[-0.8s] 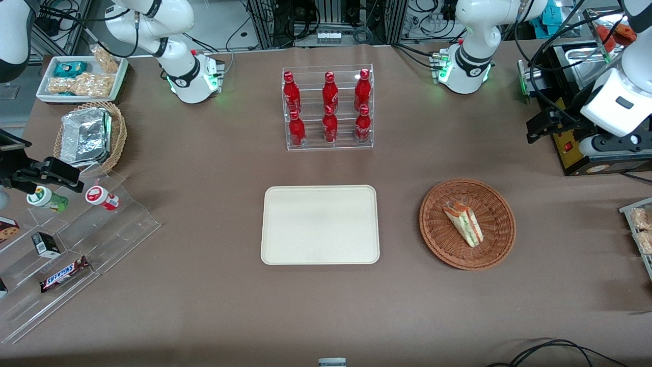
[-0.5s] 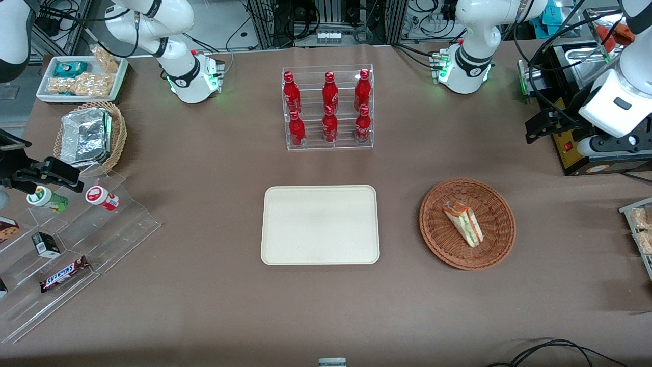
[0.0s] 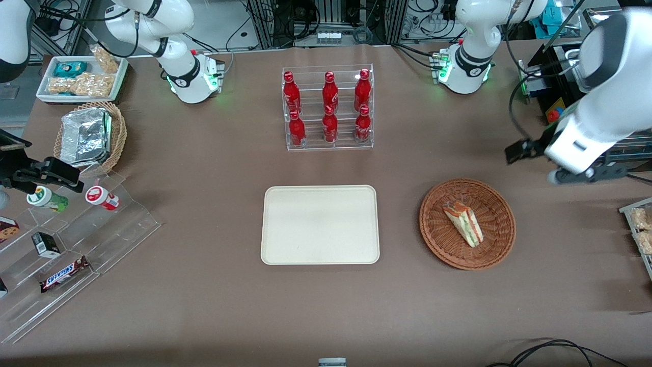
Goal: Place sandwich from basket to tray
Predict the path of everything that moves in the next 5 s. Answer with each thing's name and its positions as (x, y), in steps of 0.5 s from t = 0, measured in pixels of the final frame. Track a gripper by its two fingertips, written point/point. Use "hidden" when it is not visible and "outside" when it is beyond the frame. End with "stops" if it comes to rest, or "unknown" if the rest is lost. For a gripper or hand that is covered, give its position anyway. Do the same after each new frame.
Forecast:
wedge sandwich: (464, 223) (464, 223) (464, 223) (464, 223) (467, 223) (469, 220) (412, 214) (355, 209) (329, 226) (321, 234) (319, 233)
gripper: (509, 163)/(545, 159) (482, 204)/(509, 191) (455, 228)/(474, 210) (451, 226)/(471, 209) (460, 218)/(468, 211) (474, 212)/(477, 209) (420, 188)/(424, 187) (354, 181)/(359, 181) (325, 207)/(330, 207) (312, 222)/(326, 220) (346, 207)/(379, 198)

